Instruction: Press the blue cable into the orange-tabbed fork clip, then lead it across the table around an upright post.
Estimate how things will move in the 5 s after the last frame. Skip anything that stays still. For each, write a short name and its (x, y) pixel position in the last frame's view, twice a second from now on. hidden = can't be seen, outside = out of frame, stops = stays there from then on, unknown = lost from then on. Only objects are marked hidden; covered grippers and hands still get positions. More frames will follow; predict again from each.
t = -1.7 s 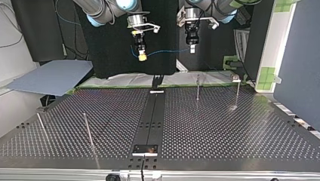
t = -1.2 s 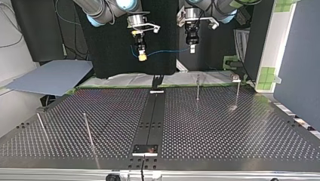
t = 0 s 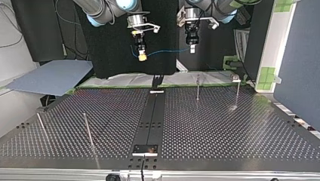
robot's right gripper: (143, 57) (143, 57) (143, 57) (143, 57) (143, 57) (143, 57) (143, 57) (142, 56) (141, 51) (139, 54) (137, 60)

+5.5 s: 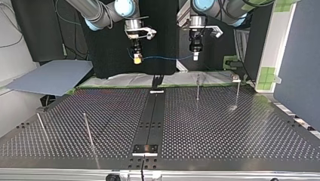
blue cable: (177, 59) (176, 62) (177, 65) (177, 68) (178, 73) (179, 75) (179, 75) (179, 76) (179, 76) (179, 78) (178, 79)
robot's left gripper: (196, 60) (203, 62) (209, 63) (205, 62) (202, 68) (208, 78) (210, 80) (209, 79) (208, 80) (210, 86) (210, 87)
robot's right gripper: (139, 60) (137, 64) (140, 68) (139, 67) (139, 70) (140, 70) (140, 69) (140, 71) (140, 72) (139, 75) (133, 80)

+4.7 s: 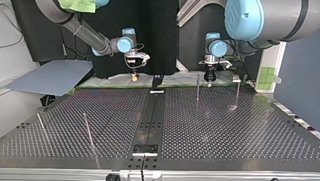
robot's left gripper: (210, 86) (210, 87) (214, 87) (216, 85) (211, 77) (208, 71) (205, 74) (206, 74) (204, 72) stops

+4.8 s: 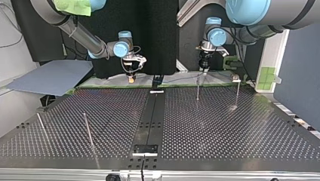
robot's left gripper: (203, 73) (200, 71) (196, 69) (190, 68) (185, 76) (186, 77) (186, 83) (187, 84) (187, 84) (186, 85) (183, 85)

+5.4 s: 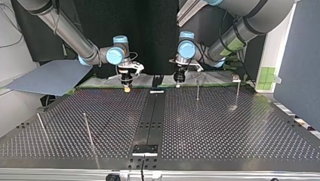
blue cable: (178, 84) (175, 89) (172, 93) (169, 97) (167, 103) (165, 108) (158, 119) (151, 126) (145, 129) (140, 131) (138, 124)
robot's left gripper: (178, 87) (175, 93) (170, 98) (164, 102) (161, 112) (159, 119) (154, 128) (144, 140) (137, 143) (125, 144) (123, 135)
robot's right gripper: (129, 88) (125, 98) (120, 106) (114, 113) (112, 118) (107, 125) (94, 131) (77, 135) (63, 135) (51, 134) (49, 127)

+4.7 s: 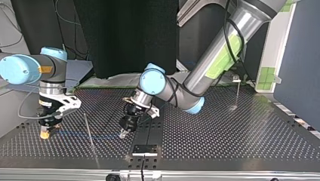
blue cable: (138, 125) (138, 124) (137, 119) (135, 118) (133, 119) (131, 121) (130, 123) (128, 123) (127, 121) stops
robot's left gripper: (123, 137) (123, 135) (123, 127) (125, 126) (128, 125) (131, 126) stops
robot's right gripper: (49, 132) (52, 123) (70, 110) (76, 104) (81, 98) (83, 94) (79, 93) (81, 87) (81, 82) (81, 81) (83, 78)

